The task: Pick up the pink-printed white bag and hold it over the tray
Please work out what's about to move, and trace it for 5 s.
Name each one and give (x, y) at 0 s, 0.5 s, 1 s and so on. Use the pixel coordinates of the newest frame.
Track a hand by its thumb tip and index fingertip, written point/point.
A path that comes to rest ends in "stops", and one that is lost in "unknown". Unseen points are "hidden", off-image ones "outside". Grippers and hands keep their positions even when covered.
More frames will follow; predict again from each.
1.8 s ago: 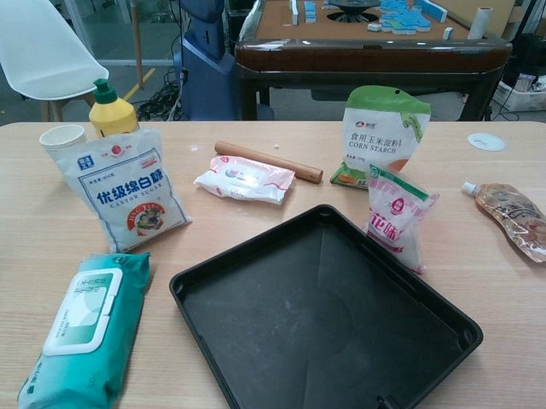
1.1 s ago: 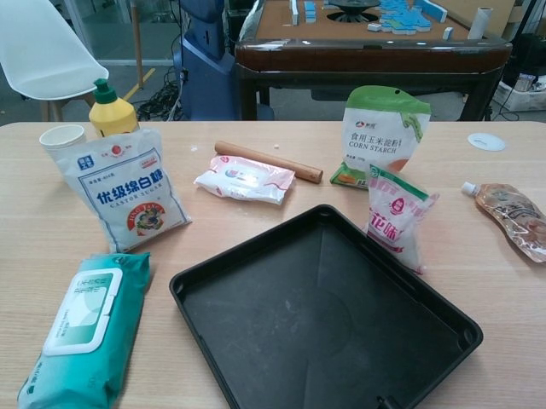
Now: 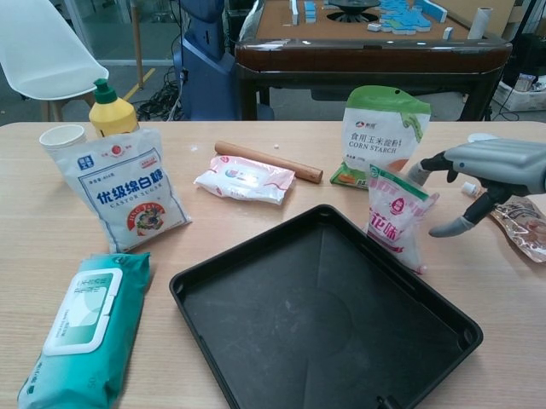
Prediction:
pink-printed white bag: (398, 217) (398, 217) (397, 218) (394, 221) (392, 226) (388, 224) (378, 220) (374, 210) (380, 200) (385, 206) (381, 206)
five-fingered robot hand: (430, 233)/(406, 181) (411, 243)/(393, 186) (398, 251)/(384, 190) (400, 257)/(379, 195) (410, 262)/(376, 203) (411, 251)/(375, 203) (406, 239)/(376, 199) (404, 225)/(378, 188) (411, 214)/(384, 176) (422, 208)/(386, 175) (422, 198)/(381, 171)

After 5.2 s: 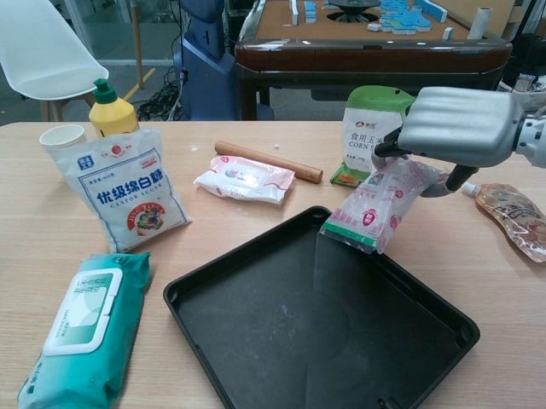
pink-printed white bag: (380, 203) (369, 201) (371, 202) (374, 211) (369, 207) (373, 200) (397, 200) (392, 220) (393, 234) (397, 240) (386, 236)
five-fingered robot hand: (421, 193)/(379, 169) (403, 187)/(362, 169) (404, 188)/(364, 170) (403, 192)/(365, 177) (402, 187)/(363, 172) (409, 186)/(375, 164) (435, 196)/(410, 166) (430, 220)/(409, 189) (426, 239)/(412, 208) (428, 255)/(414, 217) (431, 257)/(396, 199)

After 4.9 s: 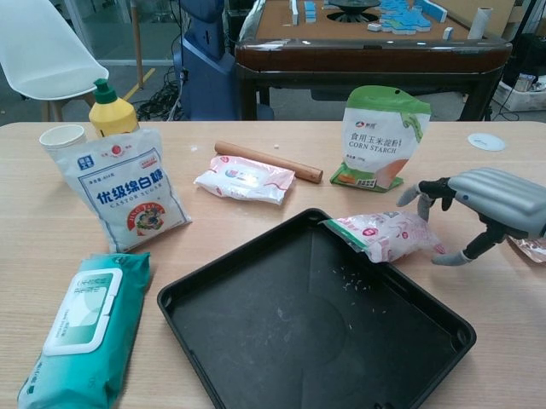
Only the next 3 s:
pink-printed white bag: (386, 236) (382, 234) (382, 234) (401, 239) (421, 226) (401, 244) (401, 244)
five-fingered robot hand: (433, 261)/(398, 204) (424, 244)/(386, 178) (393, 251)/(344, 194) (382, 242)/(363, 213) (408, 222)/(388, 185) (398, 250)/(356, 180) (438, 211)/(398, 118)

